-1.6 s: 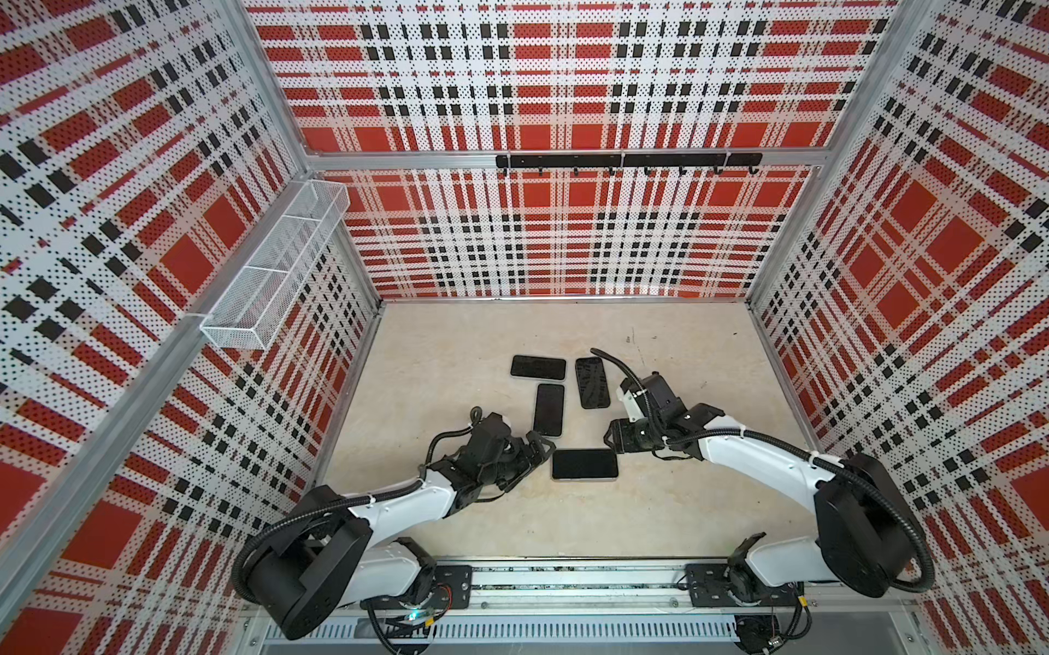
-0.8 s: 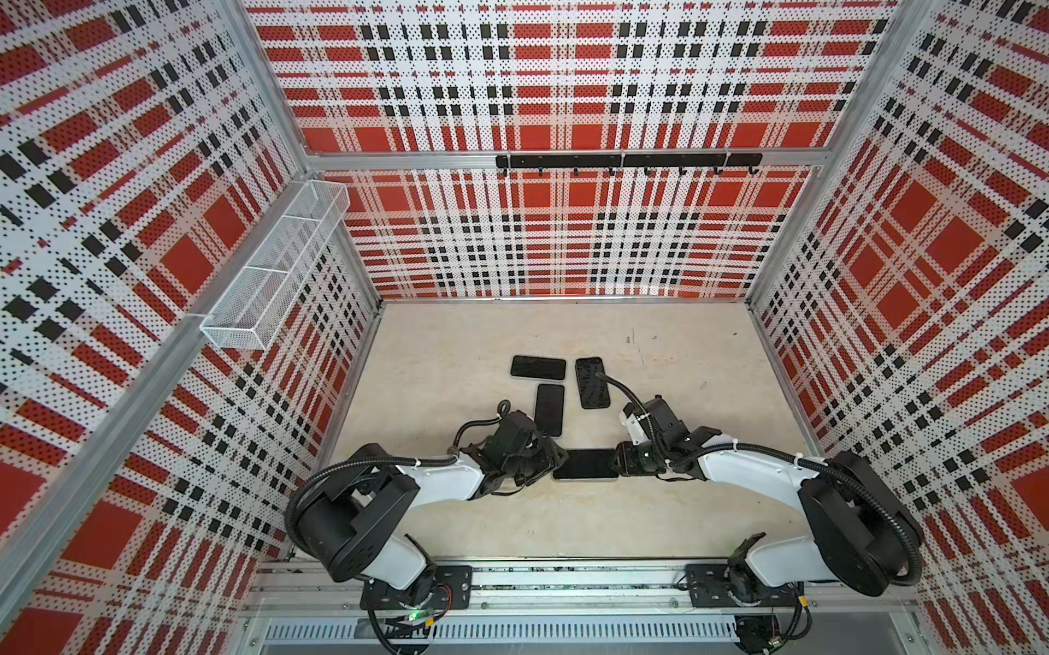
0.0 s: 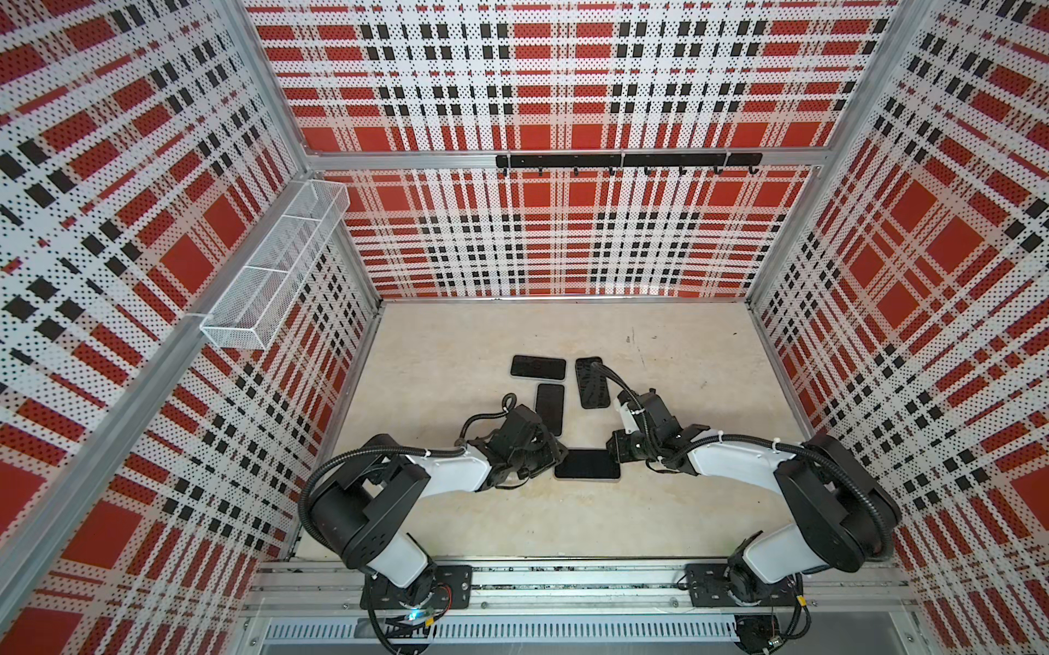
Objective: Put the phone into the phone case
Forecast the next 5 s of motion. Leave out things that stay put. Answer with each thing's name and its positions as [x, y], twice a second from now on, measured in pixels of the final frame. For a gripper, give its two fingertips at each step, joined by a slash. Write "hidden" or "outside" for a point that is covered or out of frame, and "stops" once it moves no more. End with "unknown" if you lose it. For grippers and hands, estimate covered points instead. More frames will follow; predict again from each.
black phone in case: [587, 463] [586, 475] [586, 480] [589, 477] [592, 473] [587, 461] [588, 463] [596, 448] [593, 439] [587, 432] [591, 430]
robot's left gripper: [554, 461]/[567, 453] [549, 466]/[568, 456] [547, 472]/[567, 463] [553, 474]/[573, 465] [554, 471]/[574, 463] [558, 476]/[577, 468] [559, 477]/[578, 468] [545, 465]/[568, 453] [540, 428]/[559, 420] [573, 429]/[581, 428] [576, 421]/[579, 420]
robot's right gripper: [607, 448]/[611, 447] [609, 450]/[627, 447] [620, 494]/[638, 500] [610, 493]/[622, 499] [600, 483]/[613, 490] [596, 459]/[605, 462] [607, 462]/[609, 463] [614, 456]/[617, 456] [613, 430]/[614, 430] [610, 432]/[611, 432] [612, 423]/[612, 424]

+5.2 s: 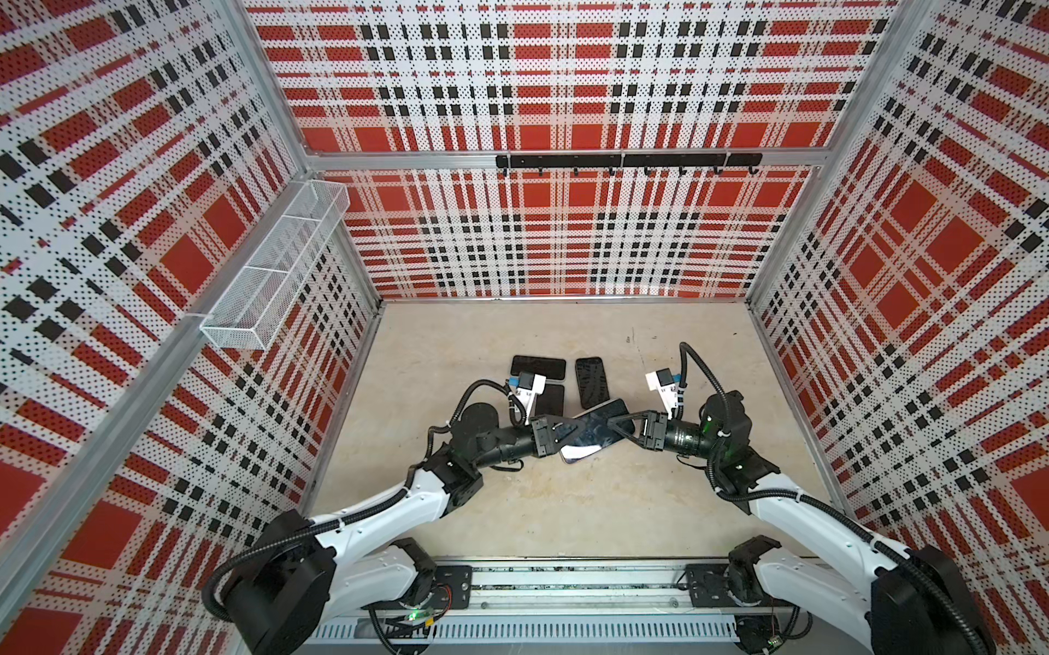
black phone in case: [593, 429] [597, 426] [596, 426] [592, 422] [579, 404] [532, 401] [507, 413] [493, 424] [497, 422] stops
robot's left gripper: [582, 424]/[584, 424] [583, 423]/[584, 423] [583, 422]/[584, 422] [581, 422]/[582, 421] [563, 399]/[564, 398] [523, 406]/[524, 404] [485, 416]/[487, 414] [486, 425]/[487, 422] [493, 423]/[495, 417] [481, 435]/[496, 406] [415, 411]/[446, 382]
robot's right gripper: [608, 422]/[610, 423] [611, 402]/[611, 403] [613, 395]/[613, 395] [620, 395]/[622, 395] [629, 412]/[630, 416] [618, 408]/[619, 413] [627, 413]/[632, 415] [623, 414]/[629, 417] [629, 410]/[635, 413] [640, 409]/[654, 413] [687, 398]/[731, 399]

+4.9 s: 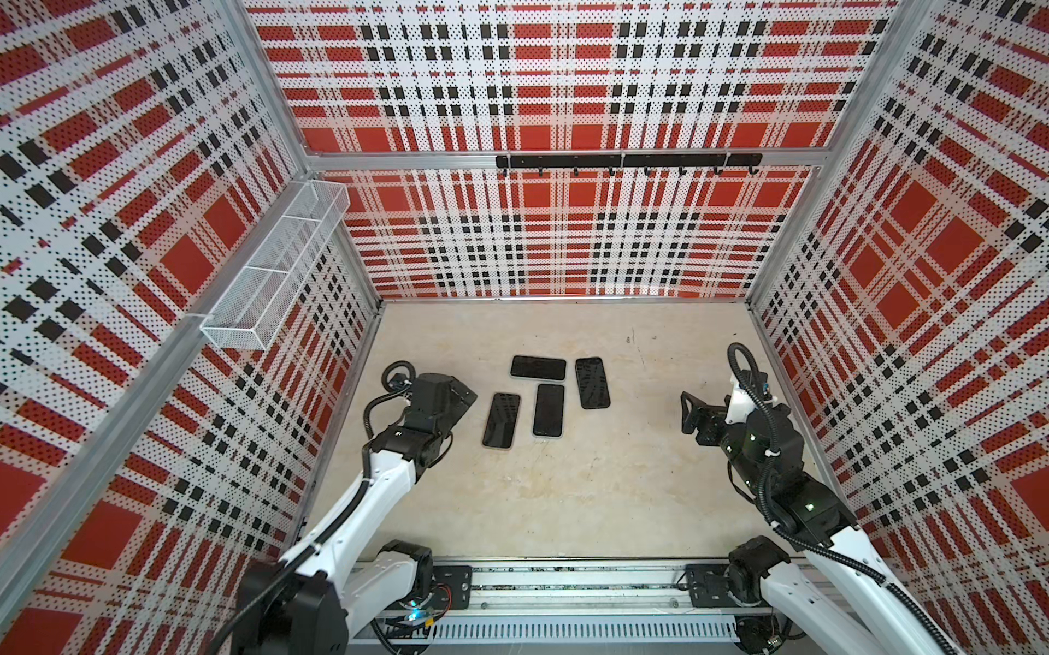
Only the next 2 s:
robot's left gripper: [435, 418]/[462, 387] [379, 397]/[423, 382] [416, 393]/[455, 389] [428, 382]/[467, 382] [426, 381]/[465, 381]
robot's right gripper: [684, 394]/[723, 397] [697, 411]/[742, 413] [687, 394]/[727, 395] [684, 378]/[723, 378] [683, 381]/[721, 381]

